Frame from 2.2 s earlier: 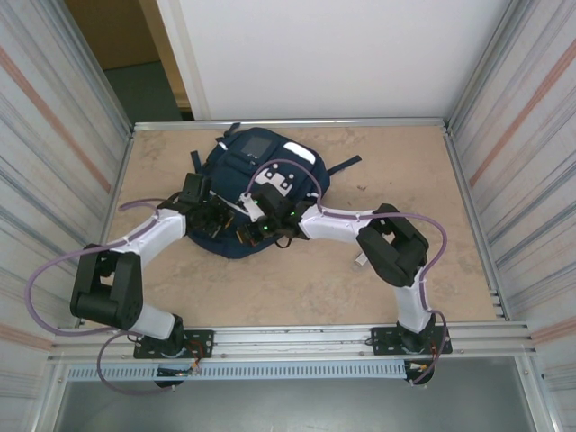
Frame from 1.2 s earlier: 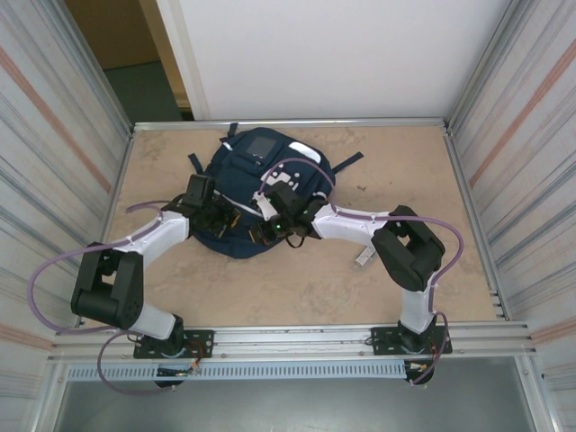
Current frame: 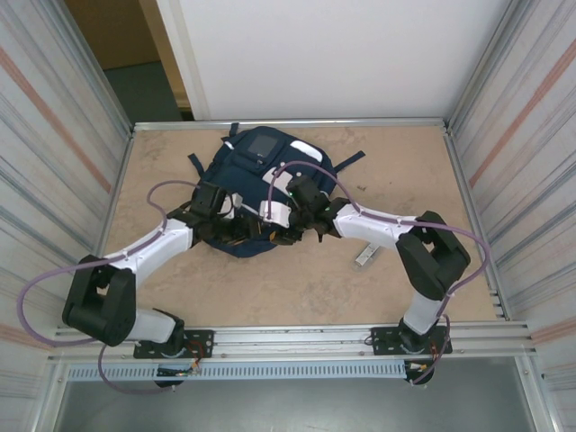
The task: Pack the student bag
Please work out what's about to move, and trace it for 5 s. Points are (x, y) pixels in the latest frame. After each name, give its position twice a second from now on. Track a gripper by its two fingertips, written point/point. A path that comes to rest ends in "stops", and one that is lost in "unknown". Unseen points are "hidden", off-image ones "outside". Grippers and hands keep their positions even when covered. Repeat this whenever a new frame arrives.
navy blue backpack: (261, 191) (261, 191) (268, 190) (277, 196) (282, 200) (285, 200) (288, 199) (290, 198) (295, 198) (300, 199) (301, 199)
robot's left gripper: (248, 235)/(258, 231) (248, 238)/(258, 235) (250, 229)/(250, 229) (271, 229)/(271, 229) (283, 223)/(283, 223) (234, 219)/(236, 219) (246, 200)/(267, 225) (270, 198)/(272, 203) (280, 187)/(281, 188) (288, 194)/(289, 195) (290, 194)/(292, 196)
robot's right gripper: (276, 227)/(278, 209) (270, 222)/(270, 206) (278, 211)/(278, 209) (307, 210)/(310, 196) (300, 209)/(300, 209) (307, 208)/(307, 206) (314, 196)/(317, 190) (314, 194)/(321, 186) (372, 212)/(400, 229) (364, 246)/(387, 259) (366, 249)/(378, 257)

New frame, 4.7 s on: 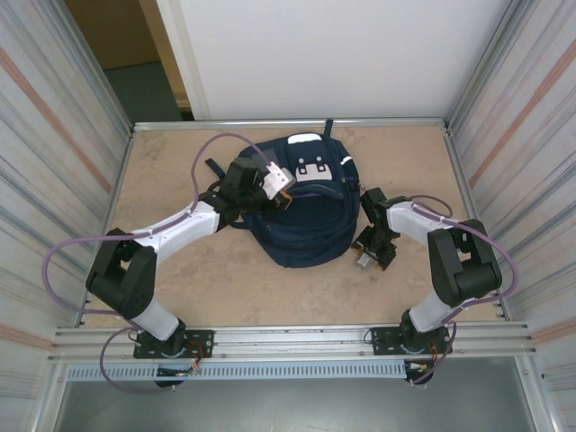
navy blue backpack: (301, 199) (301, 199) (305, 201) (309, 202) (309, 202) (306, 202) (304, 201) (294, 199) (283, 197) (278, 195) (278, 194)
small clear rectangular case: (369, 254) (367, 247) (345, 231) (322, 215) (320, 212) hidden hidden hidden hidden hidden hidden
robot's left gripper: (290, 195)/(291, 197) (291, 195)/(292, 196) (302, 200)/(303, 201) (307, 197)/(309, 198) (307, 200)/(311, 203) (274, 213)/(284, 214) (271, 220)/(283, 217) (276, 212)/(276, 212) (269, 214)/(269, 214) stops
robot's right gripper: (366, 250)/(384, 260) (365, 240)/(376, 249) (339, 210)/(346, 222) (325, 193)/(332, 213) (334, 198)/(348, 221) (333, 218)/(355, 228) (313, 219)/(335, 225) (319, 209)/(338, 212) (320, 191)/(340, 194) (286, 234)/(301, 232) (286, 222)/(292, 222)

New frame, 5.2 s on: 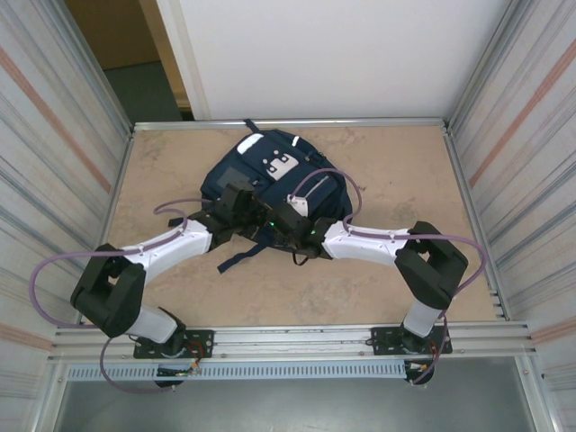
robot's left gripper: (270, 211)/(270, 211) (262, 208)/(262, 208) (251, 197)/(255, 193) (242, 221)/(248, 215) (240, 218)/(240, 218) (226, 199)/(234, 193) (229, 220)/(234, 214) (232, 216)/(232, 216) (238, 216)/(246, 209) (192, 195)/(223, 194) (174, 206)/(205, 208)
robot's right gripper: (287, 221)/(289, 221) (308, 218)/(309, 218) (292, 219)/(293, 219) (255, 226)/(256, 226) (286, 226)/(286, 226) (272, 222)/(272, 222) (248, 229)/(248, 228) (285, 224)/(286, 224) (314, 213)/(334, 210) (407, 193)/(442, 203) (411, 216)/(443, 225)

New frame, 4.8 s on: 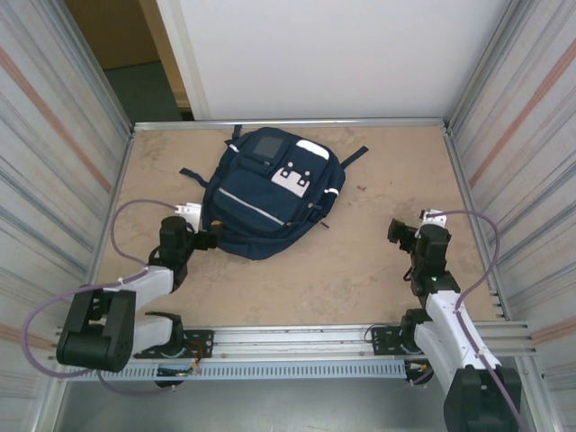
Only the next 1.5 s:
robot's left gripper: (182, 217)/(213, 221) (173, 206)/(203, 207) (178, 199)/(207, 201) (178, 200)/(207, 202)
robot's right gripper: (410, 219)/(444, 229) (402, 209)/(434, 215) (394, 199)/(424, 203) (394, 199)/(424, 203)

